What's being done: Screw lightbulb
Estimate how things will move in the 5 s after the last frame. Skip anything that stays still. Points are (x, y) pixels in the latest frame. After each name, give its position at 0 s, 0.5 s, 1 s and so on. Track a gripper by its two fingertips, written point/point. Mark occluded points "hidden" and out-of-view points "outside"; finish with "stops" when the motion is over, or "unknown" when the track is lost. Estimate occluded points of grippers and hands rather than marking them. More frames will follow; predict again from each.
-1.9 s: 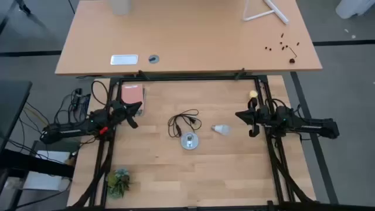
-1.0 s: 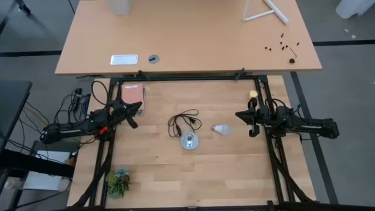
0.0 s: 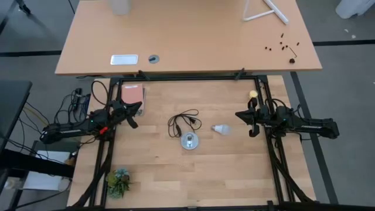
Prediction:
robot's left gripper: (142, 103)/(142, 103) (142, 103)/(142, 103) (142, 103)/(142, 103) (142, 103)/(142, 103) (142, 103)/(142, 103) (142, 103)/(142, 103) (141, 102)/(141, 102) (141, 101)/(141, 101) (146, 106)/(146, 107) (160, 109)/(162, 114) (173, 124)/(174, 130)
robot's right gripper: (235, 114)/(235, 113) (235, 114)/(235, 113) (235, 114)/(235, 113) (235, 114)/(235, 113) (235, 114)/(235, 113) (235, 114)/(235, 113) (235, 114)/(235, 113) (237, 112)/(237, 111) (233, 116)/(233, 115) (224, 119)/(225, 111) (223, 128)/(226, 116)

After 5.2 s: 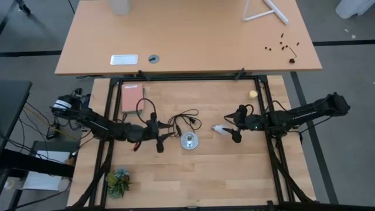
white light bulb: (221, 130) (221, 130) (221, 130) (221, 130) (221, 130) (219, 132) (217, 134) (211, 133) (207, 130) (206, 133) (204, 135)
round silver lamp socket with black cord: (189, 141) (189, 141) (189, 141) (189, 141) (189, 141) (190, 143) (191, 144) (193, 142) (197, 139) (199, 141) (201, 142)
robot's left gripper: (174, 126)/(176, 132) (177, 131)/(178, 136) (183, 136)/(184, 145) (189, 135)/(192, 145) (191, 135)/(193, 142) (191, 135)/(193, 142) (193, 140)/(194, 147) (194, 137)/(196, 144) (201, 134)/(202, 141) (205, 135)/(206, 142) (206, 138)/(207, 145)
robot's right gripper: (223, 129)/(226, 117) (222, 131)/(225, 120) (220, 133)/(223, 121) (218, 133)/(221, 122) (217, 133)/(220, 123) (217, 133)/(219, 124) (213, 137)/(215, 128) (208, 136)/(208, 126) (205, 135)/(204, 124) (201, 141)/(200, 130) (201, 144)/(200, 132)

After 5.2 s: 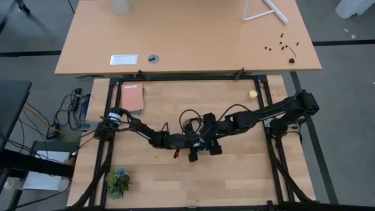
robot's right gripper: (202, 144)/(200, 133) (205, 145)/(202, 132) (210, 145)/(206, 131) (214, 143)/(210, 129) (214, 144)/(210, 130) (211, 142)/(207, 129) (211, 143)/(206, 130) (210, 142)/(205, 130) (210, 140)/(206, 130) (211, 142)/(207, 132) (207, 139)/(207, 128)

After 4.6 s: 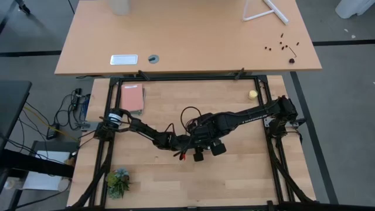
robot's right gripper: (210, 142)/(207, 131) (206, 137)/(207, 127) (204, 137)/(203, 125) (203, 139)/(202, 125) (205, 139)/(204, 124) (209, 139)/(208, 123) (220, 140)/(220, 125) (219, 145)/(219, 131) (223, 147)/(222, 134) (224, 144)/(223, 131) (226, 144)/(221, 130)

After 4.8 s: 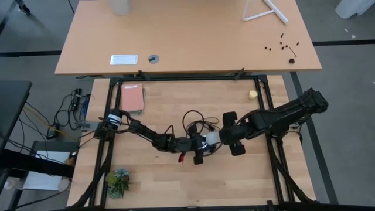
white light bulb: (212, 138) (212, 143) (213, 148) (212, 149) (210, 149) (210, 147) (210, 140) (208, 134) (208, 132) (210, 134) (211, 138)
round silver lamp socket with black cord: (207, 144) (207, 148) (208, 153) (208, 155) (209, 154) (210, 152) (209, 145) (207, 138) (206, 137) (208, 138) (210, 142)
robot's left gripper: (210, 139)/(212, 146) (212, 148)/(212, 155) (213, 152)/(211, 159) (213, 152)/(211, 159) (214, 150)/(212, 157) (215, 147)/(213, 154) (214, 137)/(215, 145) (211, 128)/(213, 135) (210, 128)/(213, 134) (210, 129)/(213, 136) (212, 135)/(214, 142)
robot's right gripper: (226, 143)/(223, 130) (224, 146)/(216, 133) (221, 152)/(212, 139) (219, 155)/(210, 142) (216, 155)/(207, 143) (214, 153)/(207, 143) (212, 144)/(210, 133) (208, 133)/(210, 122) (206, 132)/(208, 119) (211, 139)/(209, 123) (215, 141)/(208, 127)

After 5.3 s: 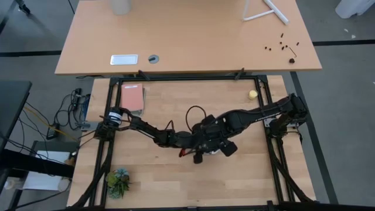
robot's left gripper: (213, 141)/(214, 148) (213, 146)/(213, 153) (211, 137)/(213, 145) (208, 130)/(211, 137) (209, 131)/(212, 138) (210, 135)/(212, 142) stops
robot's right gripper: (218, 146)/(208, 134) (215, 151)/(206, 141) (212, 145)/(208, 134) (206, 136)/(208, 125) (209, 139)/(206, 125) (213, 141)/(205, 129) (205, 139)/(203, 126) (203, 143)/(201, 130) (206, 140)/(204, 126) (214, 136)/(212, 122) (224, 139)/(222, 126)

